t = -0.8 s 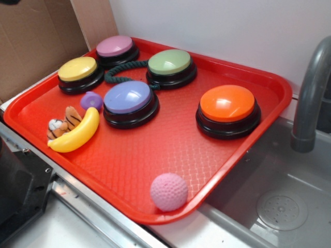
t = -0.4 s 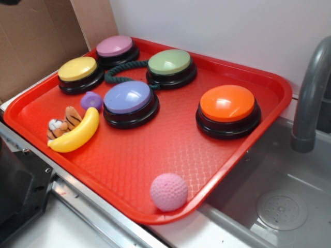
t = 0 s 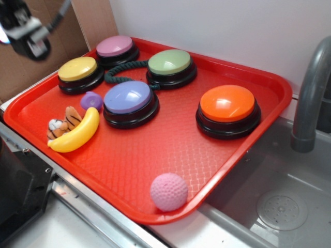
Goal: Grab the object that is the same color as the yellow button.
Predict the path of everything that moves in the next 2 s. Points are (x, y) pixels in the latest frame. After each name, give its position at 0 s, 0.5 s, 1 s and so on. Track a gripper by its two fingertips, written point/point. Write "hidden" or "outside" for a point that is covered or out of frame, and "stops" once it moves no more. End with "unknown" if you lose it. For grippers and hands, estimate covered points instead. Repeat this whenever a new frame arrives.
yellow toy banana: (79, 134) (79, 134) (81, 134) (86, 136) (89, 137)
robot's right gripper: (16, 38)/(42, 50) (59, 92)/(87, 106) (79, 123)/(107, 136) (83, 133)/(112, 146) (88, 138)/(109, 146)

